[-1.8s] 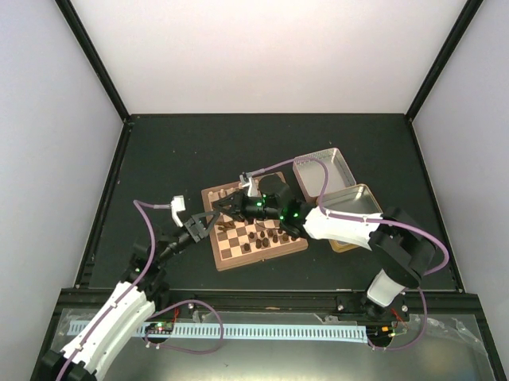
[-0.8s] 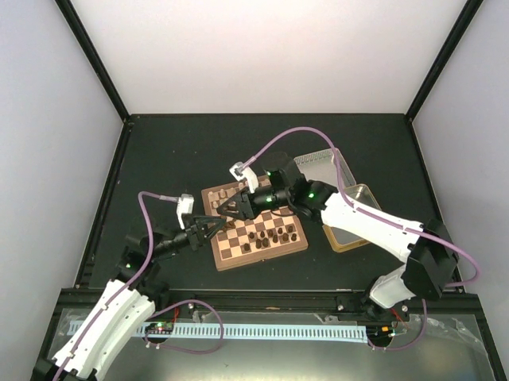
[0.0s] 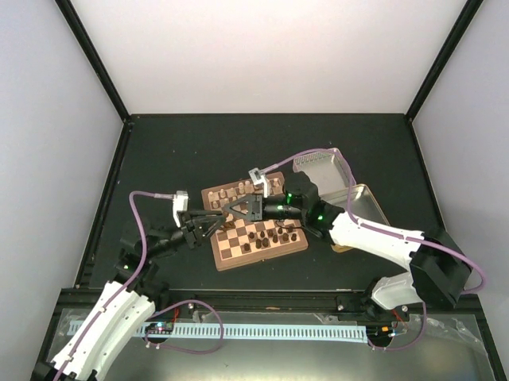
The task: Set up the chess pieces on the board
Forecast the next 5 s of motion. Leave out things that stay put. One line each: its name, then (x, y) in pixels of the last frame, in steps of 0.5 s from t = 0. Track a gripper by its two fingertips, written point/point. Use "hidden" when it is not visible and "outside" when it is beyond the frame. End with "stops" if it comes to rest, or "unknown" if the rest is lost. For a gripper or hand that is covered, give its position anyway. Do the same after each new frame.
dark chess piece: (224, 208) (225, 198) (225, 199) (226, 202) (227, 216) (225, 249) (228, 250) (232, 251) stops
left gripper: (224, 214)/(224, 219) (223, 209)/(224, 214) (224, 207)/(225, 211) (224, 207)/(226, 210) (224, 217)/(225, 220) (224, 247)/(223, 251) (229, 248)/(227, 251) (234, 249)/(230, 251) (236, 248)/(231, 250) (222, 238)/(220, 242) (208, 228)/(209, 234)
right gripper: (224, 206)/(225, 209) (227, 193)/(227, 197) (227, 193)/(227, 197) (231, 193)/(232, 198) (249, 193)/(251, 201) (283, 187)/(287, 208) (286, 189)/(289, 210) (289, 191)/(291, 213) (287, 194)/(290, 215) (262, 203)/(267, 222) (237, 213)/(243, 229)

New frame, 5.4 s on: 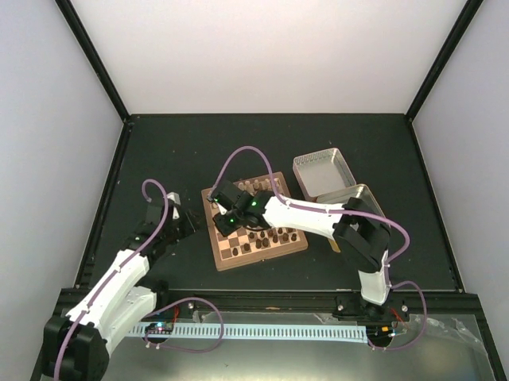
dark chess pawn: hidden hidden hidden hidden hidden hidden (217, 225) (219, 227) (223, 231) (224, 237) (224, 241)
left gripper: (196, 220)/(199, 227) (196, 221)/(198, 229) (197, 223)/(200, 230) (200, 225)/(202, 232) (202, 223)/(204, 230) (208, 218)/(210, 225) (217, 216)/(218, 220) (220, 223)/(220, 227) (223, 229)/(222, 233) (224, 234)/(223, 239) (225, 238)/(223, 244)
right gripper: (215, 221)/(223, 235) (213, 223)/(223, 236) (213, 225)/(223, 239) (212, 227)/(222, 241) (212, 229)/(222, 242) (214, 231)/(222, 241) (215, 227)/(218, 230) (224, 220)/(228, 225) (238, 210)/(242, 218) (244, 210)/(248, 219) (245, 212)/(249, 221)

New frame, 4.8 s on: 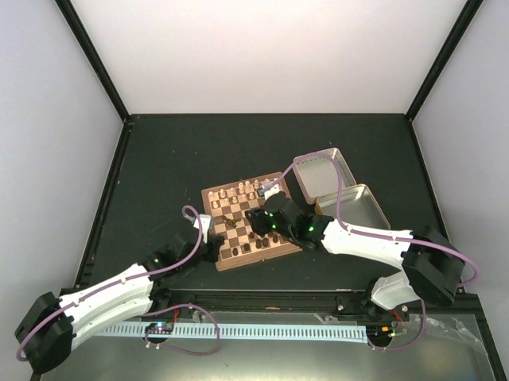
left gripper: (224, 237)/(223, 242) (227, 240)/(224, 246) (226, 227)/(223, 239) (222, 221)/(218, 233) (227, 224)/(224, 233) (229, 220)/(227, 228) (231, 218)/(228, 226) (231, 217)/(229, 225) (231, 215)/(229, 223) (228, 215)/(227, 222) (225, 219)/(224, 225)
right gripper: (245, 212)/(249, 221) (245, 212)/(249, 221) (238, 209)/(243, 221) (231, 213)/(237, 229) stops

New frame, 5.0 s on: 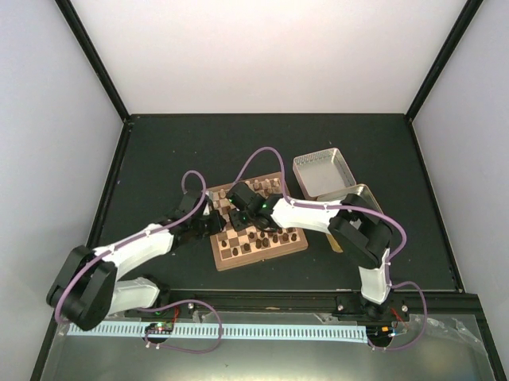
dark chess pawn: hidden hidden hidden hidden (228, 218) (223, 215) (222, 216) (223, 217) (225, 220) (227, 218) (240, 211)
left gripper: (225, 219)/(224, 225) (218, 218)/(217, 224) (216, 220)/(216, 225) (217, 220)/(216, 225) (217, 215)/(217, 220) (223, 211)/(220, 218) (224, 210)/(222, 218) (226, 212)/(224, 217) (224, 210)/(223, 214) (223, 208)/(222, 212) (220, 209)/(220, 213)
right gripper: (230, 213)/(235, 229) (222, 207)/(228, 223) (221, 208)/(228, 224) (222, 210)/(228, 225) (225, 217)/(229, 223) (221, 215)/(223, 219) (220, 216)/(223, 220) (221, 218)/(224, 223) (224, 222)/(224, 227) (226, 220)/(227, 225) (239, 212)/(241, 216)

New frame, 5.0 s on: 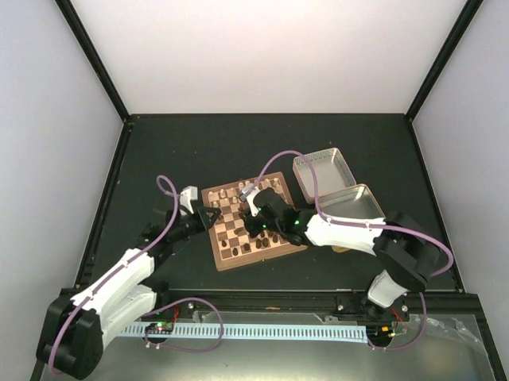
dark chess piece: (221, 220) hidden hidden hidden hidden hidden hidden hidden hidden hidden (225, 252)
dark chess pawn: (241, 210) (250, 206) (252, 206) (254, 203) (257, 206) stops
left gripper: (220, 209)/(220, 213) (224, 217)/(223, 223) (225, 223)/(224, 229) (225, 214)/(224, 219) (223, 229)/(222, 235) (223, 229)/(222, 235) (222, 237)/(221, 243) (221, 244)/(219, 250) (222, 250)/(219, 256) (225, 251)/(222, 256) (228, 244)/(225, 249)
right gripper: (240, 212)/(242, 216) (250, 206)/(251, 210) (251, 206)/(253, 210) (253, 204)/(254, 208) (255, 206)/(257, 210) stops

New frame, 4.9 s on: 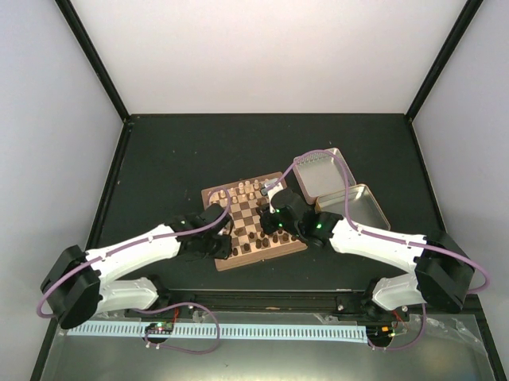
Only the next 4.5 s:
dark chess pawn: (257, 206) (247, 213) (241, 213) (239, 210) (237, 200) (235, 190) (233, 182) (233, 182) (233, 190) (226, 210)
left gripper: (228, 252)/(225, 256) (227, 215)/(225, 221) (241, 207)/(239, 212) (241, 202)/(241, 206) (237, 192)/(237, 196) (232, 182)/(233, 186) (229, 176)/(231, 180) (230, 178)/(231, 182) (214, 192)/(215, 197) (193, 203)/(195, 216)
right gripper: (256, 207)/(258, 211) (247, 212)/(247, 216) (241, 213)/(240, 217) (238, 209)/(238, 213) (238, 198)/(237, 202) (237, 188)/(237, 192) (235, 180)/(235, 184) (234, 181)/(234, 185) (235, 187)/(235, 191) (226, 206)/(228, 213)

